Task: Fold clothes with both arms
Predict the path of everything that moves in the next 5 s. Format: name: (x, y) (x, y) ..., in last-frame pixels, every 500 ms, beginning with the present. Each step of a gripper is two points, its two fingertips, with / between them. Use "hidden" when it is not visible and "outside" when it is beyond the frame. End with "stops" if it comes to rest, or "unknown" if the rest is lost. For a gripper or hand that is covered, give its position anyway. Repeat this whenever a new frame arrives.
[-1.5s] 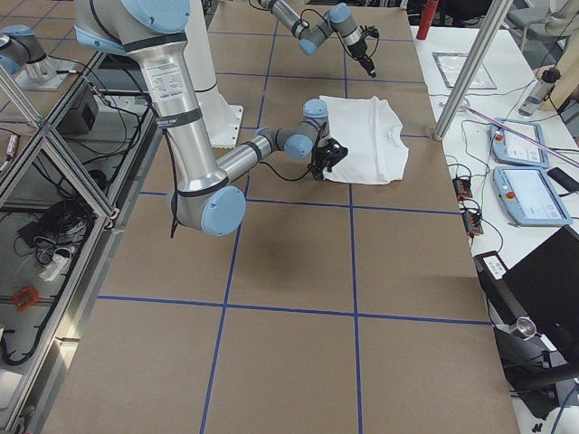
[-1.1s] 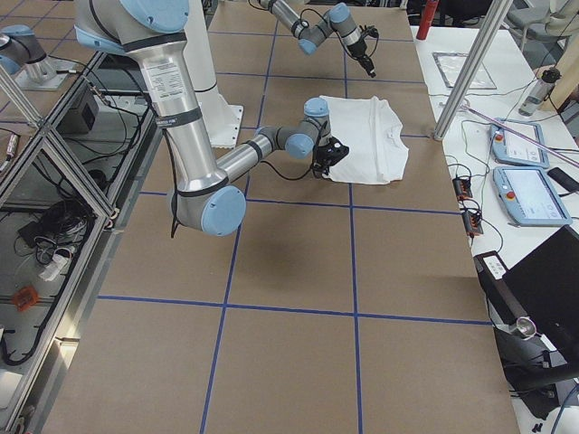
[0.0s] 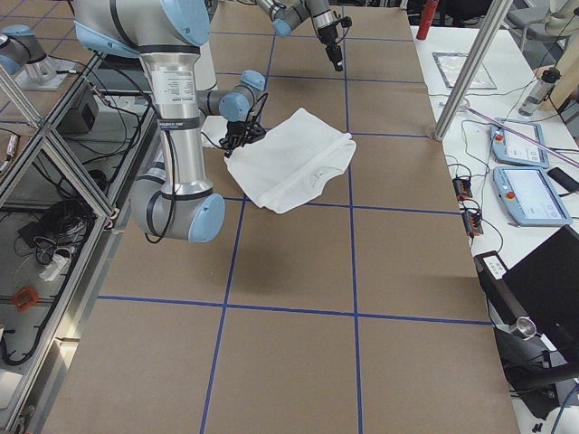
white T-shirt: (290, 160) (290, 160) (289, 161) (289, 161) (289, 160) (299, 154) (322, 142) (336, 136) stops
robot's left gripper: (337, 72)/(340, 73) (302, 91)/(307, 93) (287, 105)/(292, 110) (288, 111)/(294, 115) (296, 112)/(300, 115) (320, 105)/(320, 106) (366, 102)/(366, 102) (383, 96)/(385, 98) (364, 80)/(367, 83) (345, 58)/(347, 60) (342, 55)/(345, 58)
robot's right gripper: (227, 157)/(226, 157) (237, 156)/(227, 161) (294, 142)/(279, 153) (316, 137)/(303, 151) (320, 139)/(308, 153) (320, 140)/(307, 153) (319, 139)/(306, 153) (316, 135)/(304, 149) (293, 132)/(287, 146) (281, 138)/(285, 150) (281, 143)/(288, 154)

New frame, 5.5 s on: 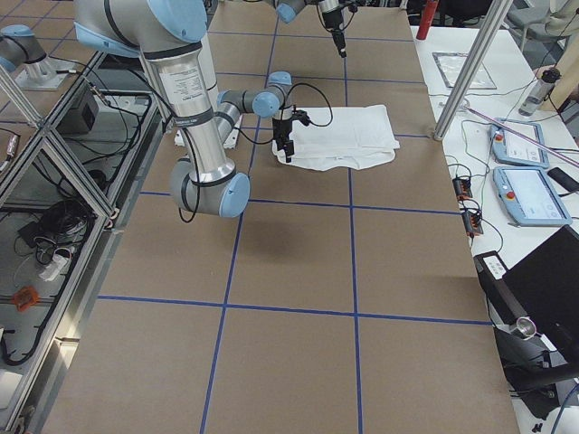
robot's left gripper: (342, 55)/(344, 58) (342, 54)/(344, 57) (342, 54)/(344, 56) (341, 54)/(344, 56) (341, 53)/(344, 55) (341, 53)/(343, 55) (341, 53)/(343, 55) (334, 58)/(338, 60) (306, 78)/(311, 79) (283, 94)/(288, 96) (267, 103)/(272, 106)
robot's right gripper: (280, 153)/(288, 163) (279, 158)/(285, 169) (288, 142)/(282, 156) (292, 143)/(279, 156) (292, 147)/(276, 158) (290, 151)/(276, 160) (283, 155)/(282, 156) (281, 151)/(280, 152) (275, 147)/(274, 148) stops

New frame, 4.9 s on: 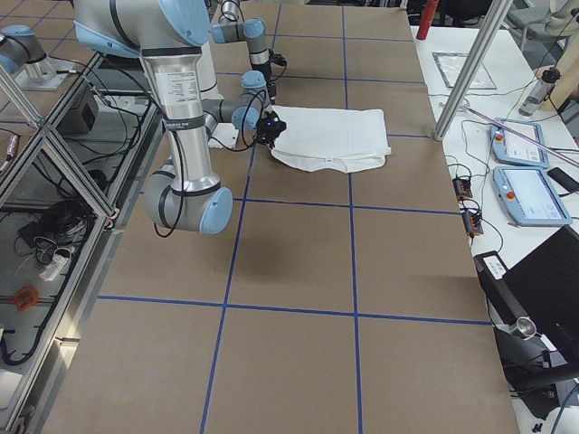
white T-shirt: (329, 138) (329, 138) (329, 138) (327, 138) (319, 139) (311, 140) (309, 140) (315, 141) (323, 144) (329, 144) (334, 143)
robot's left gripper: (268, 102)/(273, 105) (267, 105)/(273, 108) (270, 105)/(275, 109) (271, 109)/(275, 111) (272, 109)/(273, 110) (268, 99)/(269, 99) (264, 83)/(264, 83) (297, 85)/(297, 85) (328, 96)/(328, 96) (346, 105)/(346, 105) (365, 93)/(368, 95)
robot's right gripper: (273, 147)/(272, 148) (273, 147)/(272, 148) (273, 147)/(272, 148) (273, 147)/(272, 147) (273, 146)/(272, 146) (260, 139)/(259, 140) (255, 128)/(254, 129) (288, 129)/(287, 130) (326, 138)/(325, 139) (352, 149)/(351, 150) (390, 153)/(384, 161)

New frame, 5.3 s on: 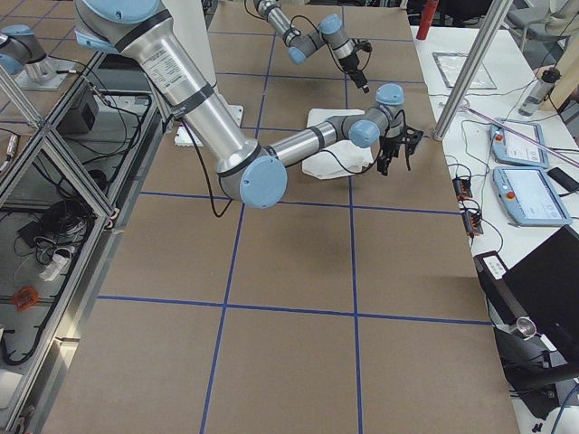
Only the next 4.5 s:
robot's left gripper: (360, 88)/(366, 92) (346, 67)/(345, 73) (335, 29)/(329, 36) outside/(319, 3) outside outside outside outside stops
robot's right gripper: (394, 160)/(385, 175) (386, 181)/(380, 202) (371, 214)/(370, 240) (359, 235)/(363, 263) (343, 236)/(346, 264) (331, 244)/(336, 273) (328, 255)/(332, 285) (327, 259)/(330, 289) (326, 259)/(329, 289) (324, 256)/(327, 286)

